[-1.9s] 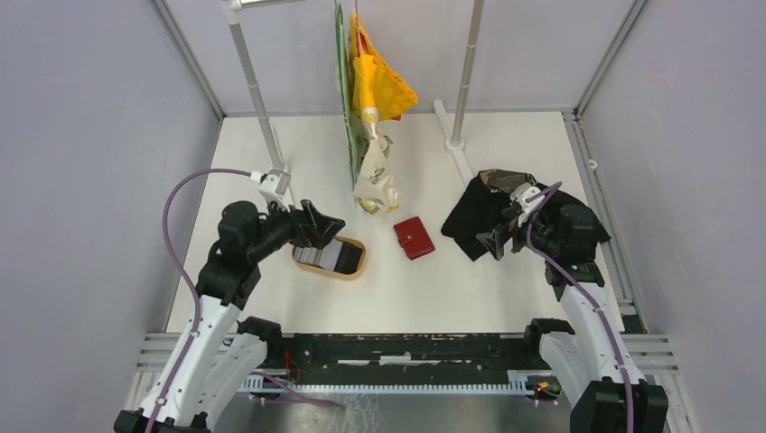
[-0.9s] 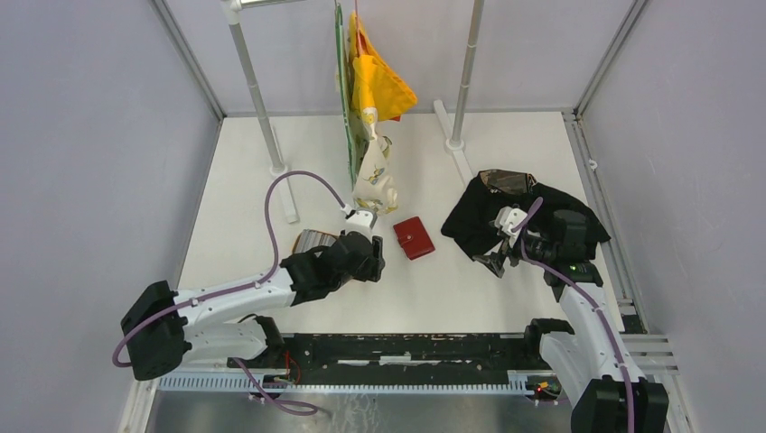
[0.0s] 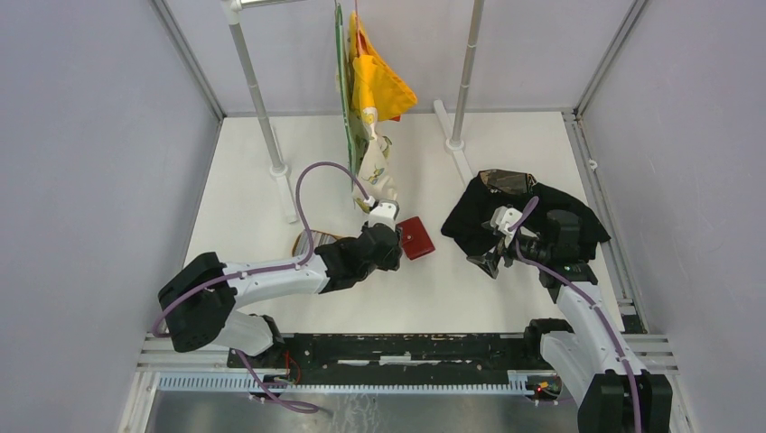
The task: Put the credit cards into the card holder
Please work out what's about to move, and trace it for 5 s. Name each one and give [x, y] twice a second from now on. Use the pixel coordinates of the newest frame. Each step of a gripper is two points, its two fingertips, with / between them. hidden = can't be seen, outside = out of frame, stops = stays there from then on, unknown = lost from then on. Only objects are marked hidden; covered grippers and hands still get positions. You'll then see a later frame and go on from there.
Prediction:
red card holder: [414, 238] [414, 238] [414, 238] [414, 238] [414, 238] [415, 238] [415, 239] [419, 239] [430, 273] [434, 270] [438, 268]
robot's left gripper: [387, 248]/[400, 251] [384, 247]/[402, 255] [381, 244]/[402, 256] [385, 242]/[405, 256] [399, 240]/[411, 251] [400, 235]/[408, 243] [405, 237]/[410, 242] [410, 241]/[410, 241] [418, 271]/[418, 271] [426, 270]/[426, 270] [424, 267]/[424, 267]
robot's right gripper: [468, 256]/[481, 225] [468, 255]/[482, 225] [469, 254]/[483, 224] [469, 254]/[484, 223] [469, 254]/[484, 223] [469, 254]/[484, 223] [469, 254]/[484, 223] [465, 259]/[478, 227] [453, 267]/[464, 238] [445, 277]/[453, 254] [441, 279]/[452, 259]

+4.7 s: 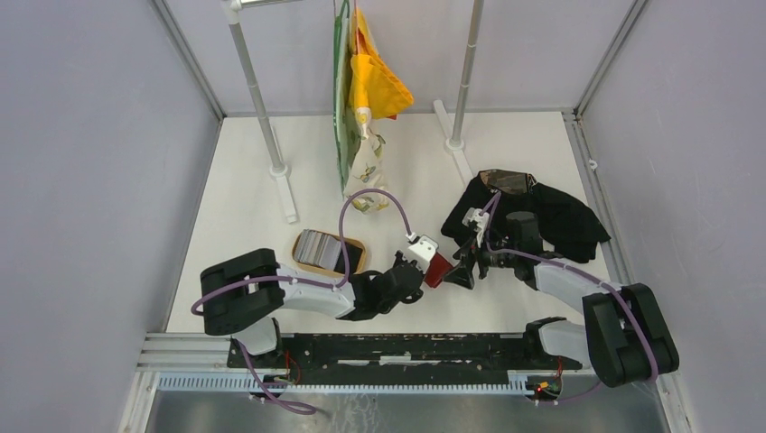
robot's left gripper: [422, 268]/[422, 268] [424, 269]/[424, 269] [432, 274]/[432, 274] [428, 272]/[428, 272] [420, 272]/[425, 275] [397, 269]/[419, 283] [388, 263]/[408, 278] [406, 274]/[423, 290] [425, 283]/[425, 283] stops
robot's right gripper: [443, 277]/[452, 256] [439, 278]/[449, 261] [437, 274]/[445, 261] [440, 266]/[440, 266] [439, 263]/[439, 263] [441, 263]/[441, 259] [443, 264]/[443, 264] [440, 271]/[440, 271] [439, 274]/[439, 272] [454, 276]/[453, 239] [456, 281]/[452, 261]

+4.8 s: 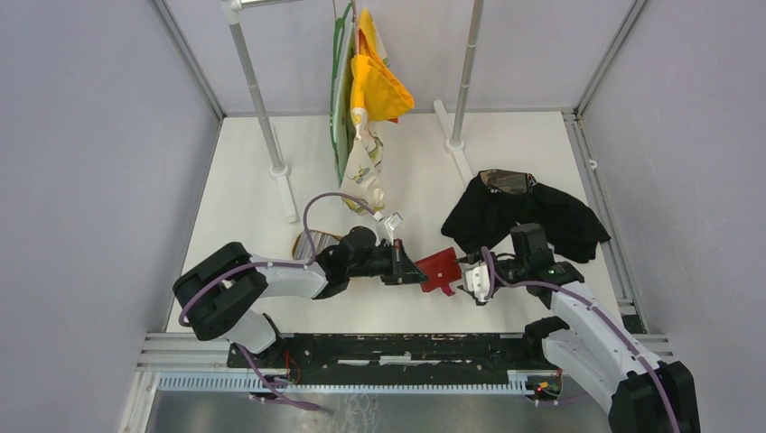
robot's left gripper: [427, 279]/[427, 279] [431, 282]/[431, 282] [435, 280]/[435, 280] [432, 287]/[436, 284] [408, 276]/[422, 280] [401, 262]/[419, 283] [401, 260]/[419, 286] [431, 272]/[433, 276] [422, 273]/[422, 273] [426, 276]/[426, 276] [418, 260]/[418, 260]
robot's right gripper: [457, 285]/[453, 262] [456, 285]/[451, 258] [457, 276]/[456, 272] [456, 271]/[456, 271] [455, 267]/[455, 267] [455, 269]/[455, 269] [454, 270]/[454, 270] [454, 271]/[454, 271] [454, 278]/[452, 252] [446, 289]/[445, 287] [448, 307]/[447, 305]

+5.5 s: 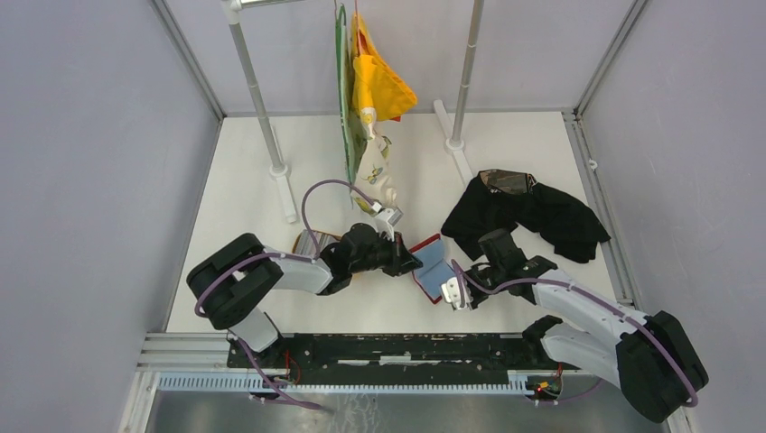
robot's left gripper: [421, 263]/[421, 263] [425, 267]/[425, 267] [426, 269]/[426, 269] [428, 269]/[428, 269] [430, 270]/[430, 270] [429, 269]/[429, 269] [429, 269]/[429, 269] [427, 270]/[430, 270] [415, 258]/[424, 261] [415, 266]/[423, 276] [425, 279]/[434, 291]

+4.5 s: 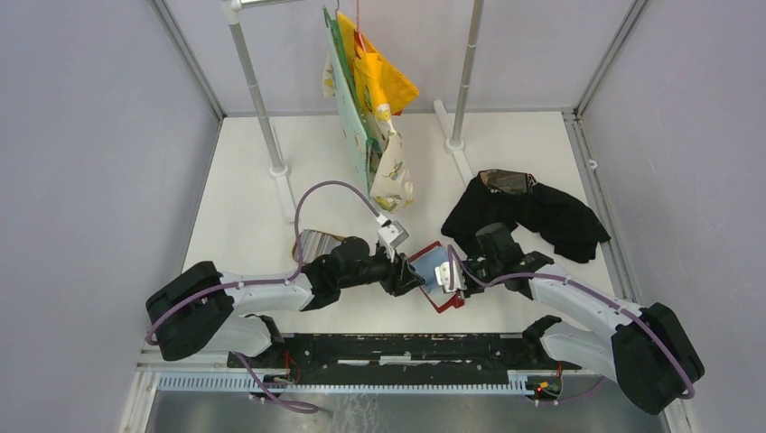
robot's left gripper: [416, 270]/[424, 280] [425, 279]/[434, 291] [433, 283]/[437, 288] [437, 282]/[437, 282] stops
robot's right gripper: [445, 285]/[445, 284] [446, 286]/[445, 285] [445, 286]/[445, 285] [449, 286]/[445, 269] [447, 284]/[444, 271] [446, 283]/[445, 273] [447, 285]/[445, 273] [447, 285]/[444, 275] [446, 283]/[444, 278] [446, 286]/[445, 282] [448, 293]/[446, 286]

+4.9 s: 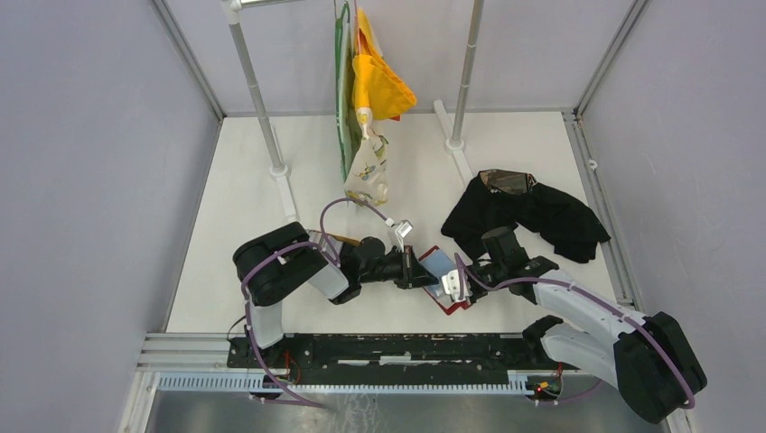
robot's left gripper: [438, 280]/[438, 280] [434, 277]/[434, 277] [429, 273]/[429, 273] [424, 269]/[424, 269] [418, 265]/[418, 265] [409, 264]/[410, 264] [418, 257]/[421, 258] [446, 269]/[447, 270] [431, 269]/[433, 270] [432, 274]/[434, 274] [449, 278]/[450, 279]
robot's right gripper: [447, 290]/[445, 284] [451, 300]/[448, 292] [453, 305]/[449, 297] [452, 297]/[450, 294] [452, 294]/[451, 292] [453, 294]/[452, 292] [453, 294]/[452, 291] [453, 294]/[453, 291] [456, 291]/[455, 285] [460, 277]/[458, 264] [460, 278]/[459, 265]

